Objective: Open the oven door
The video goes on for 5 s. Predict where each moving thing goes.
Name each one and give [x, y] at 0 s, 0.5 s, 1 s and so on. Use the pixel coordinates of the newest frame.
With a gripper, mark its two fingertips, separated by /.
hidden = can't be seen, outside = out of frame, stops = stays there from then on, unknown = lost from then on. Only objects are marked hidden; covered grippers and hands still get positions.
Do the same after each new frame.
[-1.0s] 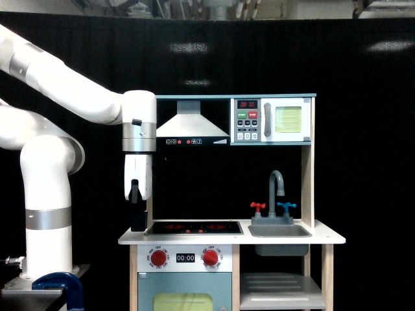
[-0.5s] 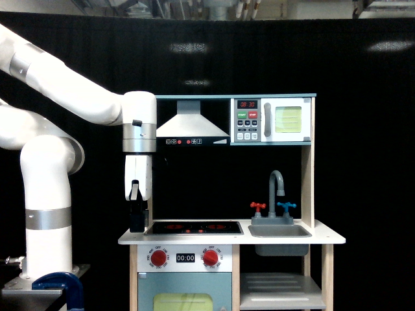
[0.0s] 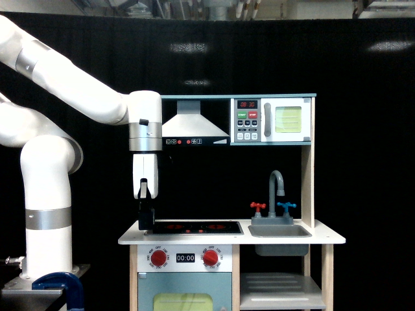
gripper: [150, 218]/[147, 225] [159, 219]/[165, 225] [186, 208]/[205, 213] [205, 196]/[235, 206] [230, 190]/[264, 194] [244, 180]/[279, 184] [249, 170]/[283, 173] [253, 154]/[285, 157] [255, 138]/[286, 140] [257, 125]/[287, 127] [257, 121]/[287, 123]

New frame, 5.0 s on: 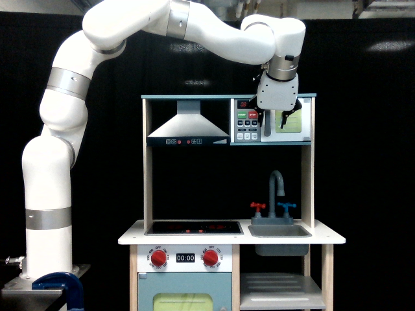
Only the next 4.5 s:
white toy microwave oven door: [286, 119] [287, 119] [288, 119] [289, 119] [290, 119] [296, 119] stops
gripper: [257, 121]/[287, 123] [268, 124]/[273, 124] [269, 124]/[269, 124] [272, 126]/[272, 126] [279, 127]/[279, 127] [294, 126]/[294, 126] [304, 125]/[304, 125] [307, 125]/[307, 125] [293, 121]/[320, 123] [279, 122]/[312, 124]

